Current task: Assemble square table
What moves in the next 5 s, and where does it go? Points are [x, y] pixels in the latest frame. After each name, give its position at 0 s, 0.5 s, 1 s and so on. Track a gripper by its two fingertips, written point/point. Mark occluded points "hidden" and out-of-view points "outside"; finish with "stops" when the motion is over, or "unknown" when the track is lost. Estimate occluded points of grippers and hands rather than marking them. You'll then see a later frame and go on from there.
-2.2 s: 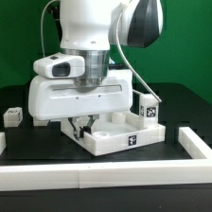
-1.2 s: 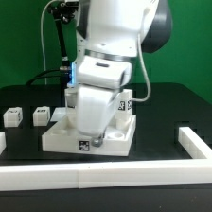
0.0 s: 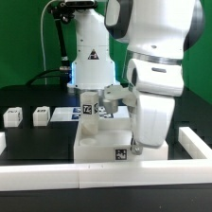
white square tabletop: [120, 140] [123, 142] [142, 146] [148, 148] [150, 147] stops
white table leg: [89, 113] [91, 115] [103, 118] [108, 119] [111, 119] stops
gripper: [134, 150]/[133, 149] [140, 154]/[140, 153] [162, 157]/[161, 155] [169, 161]/[168, 159] [166, 165]/[162, 156] [165, 165]/[157, 145] [160, 136]/[157, 122] [132, 86]/[151, 80] [101, 84]/[125, 78] [80, 85]/[108, 80] [44, 95]/[75, 91]

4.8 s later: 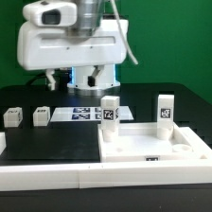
gripper: [56, 89]/[88, 86] [34, 95]/[66, 91] [22, 102]/[53, 97] [25, 108]/[55, 105] [23, 108]/[53, 106] [22, 109]/[52, 108] [26, 112]/[55, 110] [28, 117]/[55, 115] [28, 117]/[56, 115] [27, 112]/[55, 110] [35, 117]/[47, 116]

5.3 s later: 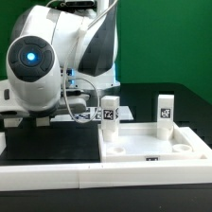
white table leg: [43, 116] [44, 116] [49, 100] [52, 91] [51, 85] [53, 87] [51, 90] [58, 91] [79, 93] [101, 94] [126, 97]
gripper: [36, 117]/[48, 116] [37, 116]/[49, 115] [44, 89]/[57, 88] [44, 97]/[57, 96] [42, 80]/[57, 79] [40, 82]/[55, 82] [47, 80]/[64, 80] [37, 79]/[53, 81] [85, 80]/[103, 80] [87, 80]/[104, 81] [121, 84]/[138, 83]

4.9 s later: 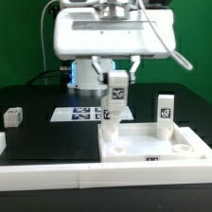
white table leg: [118, 96] [158, 104] [169, 110] [180, 117] [186, 122] [185, 126] [185, 129] stops
gripper: [110, 83]/[128, 83] [148, 92]/[166, 91] [148, 93]/[166, 92] [173, 107]/[190, 106] [178, 109]/[195, 107] [176, 114]/[193, 113] [176, 117]/[193, 116] [167, 117]/[197, 116] [163, 118]/[201, 116] [162, 104]/[201, 102] [164, 110]/[201, 107]

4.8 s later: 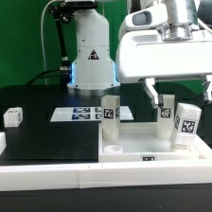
gripper: [163, 106]/[201, 104] [161, 113]/[199, 110] [164, 115]/[202, 111] [174, 114]/[191, 112] [173, 114]/[192, 113] [176, 113]/[193, 115] [177, 113]/[192, 116] [168, 112]/[205, 116] [166, 115]/[207, 114] [167, 116]/[205, 113] [171, 116]/[199, 113]

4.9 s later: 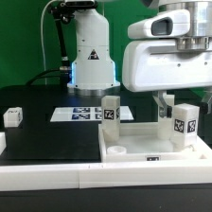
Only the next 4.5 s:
gripper: [171, 116]/[199, 113] [177, 116]/[193, 114] [176, 115]/[195, 115] [174, 116]/[189, 119] [167, 115]/[197, 120] [161, 116]/[203, 117] [167, 118]/[204, 116] [168, 119]/[200, 115] [177, 117]/[192, 116] [173, 117]/[192, 118]

